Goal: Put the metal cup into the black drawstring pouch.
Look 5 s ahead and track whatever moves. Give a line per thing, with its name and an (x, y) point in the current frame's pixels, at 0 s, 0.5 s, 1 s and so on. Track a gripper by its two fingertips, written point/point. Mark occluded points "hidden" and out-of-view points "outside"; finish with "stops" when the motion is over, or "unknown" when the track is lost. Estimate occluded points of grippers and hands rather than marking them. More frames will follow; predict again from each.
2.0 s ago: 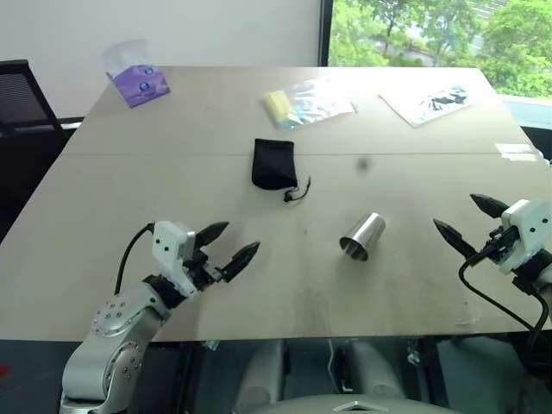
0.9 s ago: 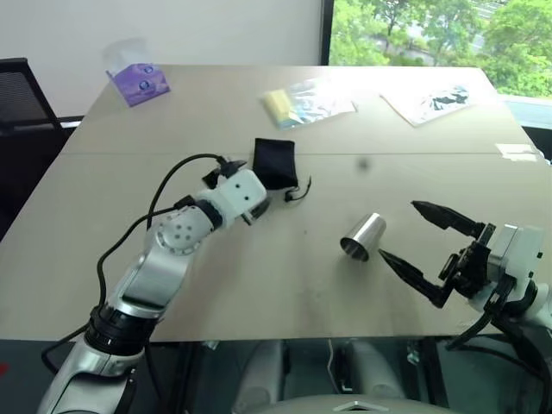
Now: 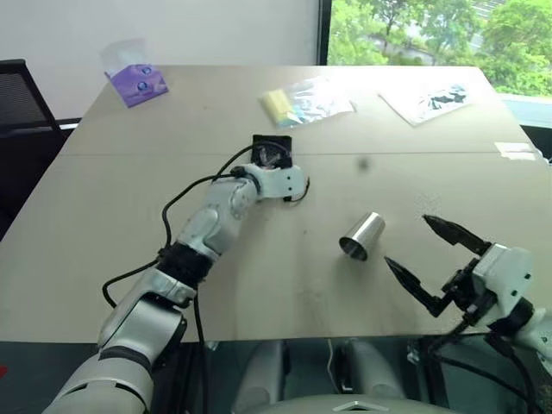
black drawstring pouch: (273, 162) (260, 165) (271, 190) (269, 187) (269, 187) (269, 186) (270, 187) (284, 183) (298, 178) (300, 179) (296, 175)
metal cup: (362, 236) (361, 235) (361, 235) (349, 227) (343, 207) (347, 189) (362, 187) (369, 196) (343, 215) (319, 203) (310, 192)
left gripper: (276, 164)/(287, 185) (266, 171)/(272, 182) (281, 195)/(287, 200) (280, 191)/(286, 198) (280, 191)/(286, 198) (281, 191)/(287, 197) (282, 191)/(288, 197) (300, 182)/(301, 188) (322, 175)/(322, 180) (315, 179)/(315, 185) (312, 191)/(311, 196)
right gripper: (384, 256)/(423, 215) (373, 254)/(409, 216) (376, 260)/(405, 222) (353, 264)/(382, 229) (336, 226)/(357, 203) (340, 199)/(348, 194) (364, 199)/(369, 194) (383, 211)/(388, 204) (359, 227)/(363, 221) (336, 211)/(340, 205) (324, 207)/(329, 202)

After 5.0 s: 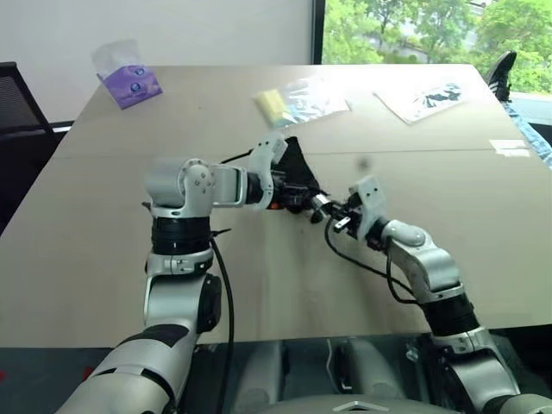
black drawstring pouch: (296, 175) (292, 176) (287, 176) (285, 176) (273, 167) (263, 170) (252, 176) (270, 185) (283, 172) (292, 179) (294, 184)
metal cup: (310, 192) hidden hidden hidden (275, 171) (263, 173) (252, 181) hidden hidden (293, 181) (295, 187)
left gripper: (312, 191)/(311, 196) (307, 183)/(306, 188) (304, 172)/(303, 178) (283, 166)/(283, 172) (261, 153)/(262, 158) (254, 151)/(255, 156) (254, 156)/(255, 161) (254, 166)/(260, 170) (285, 115)/(304, 126) (313, 106)/(334, 119) (335, 112)/(341, 117)
right gripper: (324, 207)/(329, 202) (314, 194)/(319, 189) (305, 184)/(310, 178) (292, 185)/(310, 165) (319, 195)/(344, 164) (271, 190)/(285, 165) (286, 180)/(291, 173) (312, 147)/(316, 142) (316, 74)/(318, 66) (317, 79)/(321, 72) (323, 87)/(326, 79)

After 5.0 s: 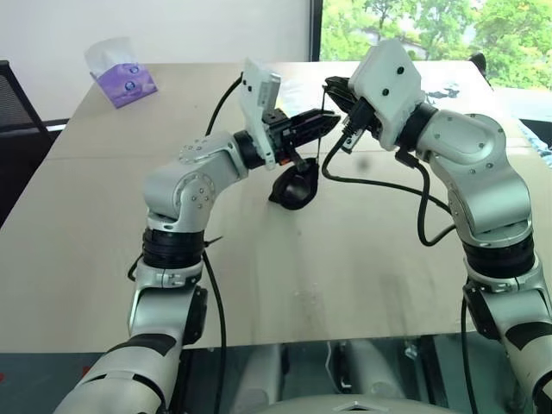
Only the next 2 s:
black drawstring pouch: (294, 184) (296, 181) (292, 180) (310, 193) (317, 198)
left gripper: (335, 112)/(341, 117) (313, 170)/(317, 176) (292, 174)/(307, 188) (223, 202)/(252, 216) (180, 213)/(215, 225)
right gripper: (323, 87)/(326, 79) (403, 133)/(407, 127) (398, 175)/(406, 168) (408, 215)/(433, 194) (409, 254)/(440, 226)

